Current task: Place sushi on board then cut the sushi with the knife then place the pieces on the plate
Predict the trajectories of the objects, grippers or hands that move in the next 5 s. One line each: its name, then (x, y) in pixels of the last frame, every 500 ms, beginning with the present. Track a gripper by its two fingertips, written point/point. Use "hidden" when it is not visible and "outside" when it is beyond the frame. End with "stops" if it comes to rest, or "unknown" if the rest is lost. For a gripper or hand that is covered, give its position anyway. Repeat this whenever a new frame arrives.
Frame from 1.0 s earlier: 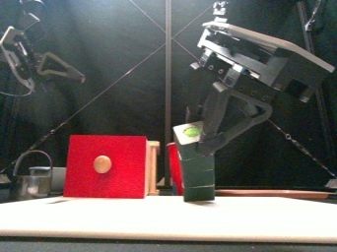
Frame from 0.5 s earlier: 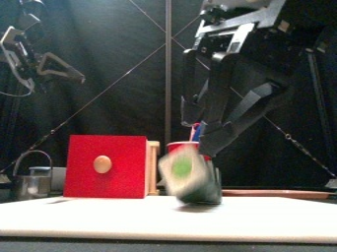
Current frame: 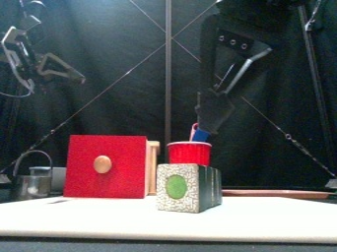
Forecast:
green toy sushi roll: (190, 187) (190, 187) (190, 187) (190, 187) (189, 187) (187, 187) (182, 184) (177, 180) (172, 176) (190, 187) (186, 188)
left gripper: (84, 80)/(82, 83) (86, 72)/(84, 75) (88, 70)/(86, 73) (89, 69)/(87, 72) (91, 70)/(89, 73) (92, 73)/(89, 75) (92, 75)/(90, 77) stops
right gripper: (207, 132)/(201, 119) (190, 129)/(224, 137) (197, 121)/(217, 135) (209, 113)/(202, 127) (223, 140)/(187, 145) (222, 186)/(180, 183) (216, 196)/(174, 191) (207, 186)/(167, 181) (200, 176)/(161, 172) (218, 181)/(165, 176) (213, 161)/(165, 158)

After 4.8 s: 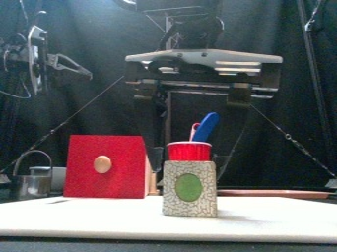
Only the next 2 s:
green toy sushi roll: (190, 188) (182, 188) stops
right gripper: (216, 179)/(155, 172) (210, 139)/(176, 142) (208, 117)/(196, 117) (208, 108)/(204, 108) (200, 128)/(196, 127)

